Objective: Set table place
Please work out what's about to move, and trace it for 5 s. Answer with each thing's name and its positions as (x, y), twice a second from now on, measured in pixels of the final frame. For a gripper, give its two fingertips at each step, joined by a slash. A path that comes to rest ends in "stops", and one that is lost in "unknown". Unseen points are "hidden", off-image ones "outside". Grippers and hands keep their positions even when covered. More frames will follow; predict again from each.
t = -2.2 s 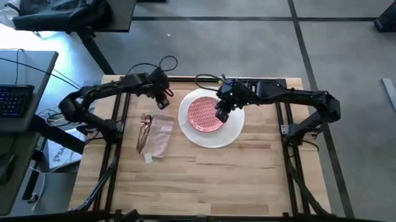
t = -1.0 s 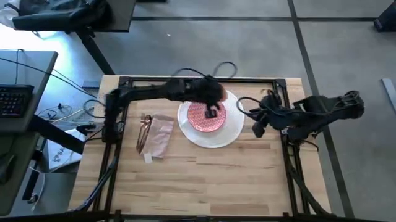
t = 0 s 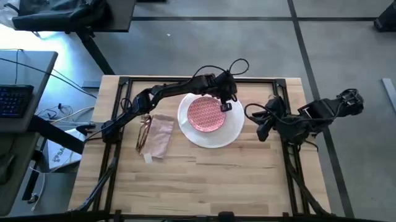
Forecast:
pink cloth napkin: (158, 136) (158, 136) (158, 136) (158, 136) (158, 136) (158, 136) (158, 136) (158, 136) (158, 136) (158, 136) (164, 143)
left gripper: (235, 92)/(228, 100) (235, 92)/(228, 100) (235, 93)/(228, 101) (236, 93)/(229, 101) (238, 93)/(231, 101) (239, 91)/(230, 101) (232, 89)/(220, 98) (205, 97)/(193, 101) (188, 123)/(178, 127) (171, 149)/(164, 153) (163, 161)/(158, 165)
right gripper: (251, 115)/(255, 123) (250, 116)/(254, 124) (250, 117)/(253, 125) (249, 117)/(252, 125) (249, 117)/(252, 125) (249, 117)/(252, 125) (247, 119)/(250, 127) (237, 127)/(237, 134) (226, 137)/(226, 143) (216, 147)/(216, 153) (199, 158)/(198, 164)

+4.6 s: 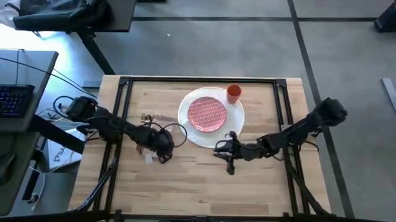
pink cloth napkin: (158, 136) (165, 144) (172, 152) (174, 154) (174, 154) (175, 154) (175, 154) (176, 155) (185, 159) (203, 166) (217, 171)
left gripper: (167, 155)/(161, 158) (163, 163)/(157, 167) (158, 171)/(154, 176) (159, 172)/(156, 178) (161, 172)/(160, 178) (163, 171)/(164, 178) (163, 172)/(165, 178) (163, 173)/(165, 178) (165, 172)/(167, 178) (179, 173)/(179, 179) (202, 171)/(201, 179)
right gripper: (214, 149)/(213, 155) (195, 160)/(194, 167) (175, 171)/(175, 178) (171, 173)/(171, 181) (169, 174)/(170, 182) (168, 175)/(170, 183) (169, 172)/(170, 179) (170, 170)/(171, 174) (179, 171)/(180, 174) (197, 176)/(198, 178) (215, 182)/(216, 184)

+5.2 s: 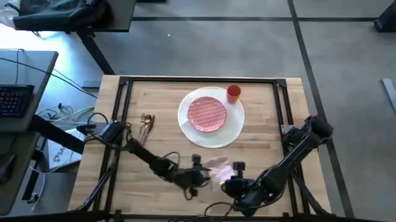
pink cloth napkin: (221, 172) (223, 173) (224, 175) (226, 176) (226, 177) (227, 176) (228, 176) (227, 176) (220, 173) (213, 170) (207, 164)
left gripper: (212, 170)/(210, 179) (215, 171)/(214, 178) (217, 169)/(216, 175) (218, 167)/(217, 171) (213, 168)/(212, 171) (209, 171)/(208, 173) (210, 173)/(209, 175) (208, 172)/(207, 174) (207, 172)/(206, 173) (209, 169)/(209, 176) (208, 165)/(207, 171)
right gripper: (222, 184)/(222, 186) (226, 183)/(226, 186) (225, 184)/(226, 187) (229, 188)/(230, 191) (236, 188)/(236, 191) (243, 181)/(243, 186) (236, 183)/(235, 191) (218, 177)/(218, 184) (217, 170)/(218, 173) (220, 164)/(220, 166) (221, 161)/(221, 165)

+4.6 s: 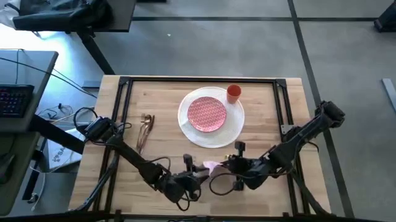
pink cloth napkin: (212, 169) (206, 162) (201, 156) (205, 160) (211, 167) (211, 168) (211, 169) (212, 171) (214, 174) (216, 176) (219, 173)
left gripper: (209, 168)/(209, 176) (207, 164)/(207, 170) (206, 160)/(205, 163) (206, 165)/(206, 166) (208, 171)/(208, 173) (209, 173)/(209, 175) (209, 176)/(209, 179) (212, 172)/(212, 178) (218, 164)/(217, 172) (221, 157)/(221, 167) (216, 155)/(217, 161)
right gripper: (220, 163)/(221, 165) (221, 160)/(221, 165) (222, 158)/(221, 165) (221, 167)/(219, 176) (216, 176)/(214, 185) (213, 173)/(212, 180) (215, 173)/(215, 177) (217, 171)/(217, 173) (219, 166)/(219, 168) (221, 162)/(221, 165) (224, 163)/(224, 165)

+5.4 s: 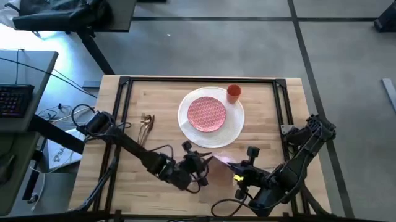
pink cloth napkin: (221, 171) (221, 172) (222, 172) (225, 175) (228, 182) (232, 190) (234, 193) (235, 193) (235, 194) (233, 190) (216, 172)
left gripper: (212, 153)/(213, 157) (216, 160)/(216, 163) (207, 154)/(207, 156) (198, 153)/(198, 155) (196, 159)/(196, 160) (205, 166)/(204, 171) (210, 179)/(209, 186) (214, 192)/(213, 202) (219, 197)/(218, 210) (210, 181)/(210, 184) (183, 137)/(182, 139)
right gripper: (227, 163)/(227, 165) (225, 164)/(225, 166) (235, 168)/(235, 169) (254, 177)/(254, 180) (260, 185)/(260, 187) (258, 187)/(258, 189) (257, 185)/(257, 187) (256, 182)/(256, 185) (255, 181)/(255, 184) (255, 169)/(255, 171) (251, 144)/(251, 146)

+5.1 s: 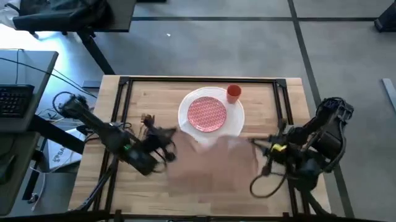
pink cloth napkin: (212, 168) (203, 148) (213, 175) (207, 157) (205, 149) (204, 150) stops
left gripper: (177, 128)/(176, 130) (169, 142)/(168, 144) (161, 149)/(161, 150) (178, 121)/(178, 123) (184, 112)/(184, 114) (179, 121)/(178, 125) (173, 123)/(172, 130) (176, 113)/(173, 122) (178, 112)/(174, 119) (179, 113)/(174, 119) (178, 110)/(176, 114)
right gripper: (250, 139)/(250, 141) (249, 163)/(250, 165) (263, 153)/(263, 155) (248, 123)/(248, 126) (240, 114)/(240, 117) (239, 122)/(240, 125) (240, 128)/(240, 131) stops

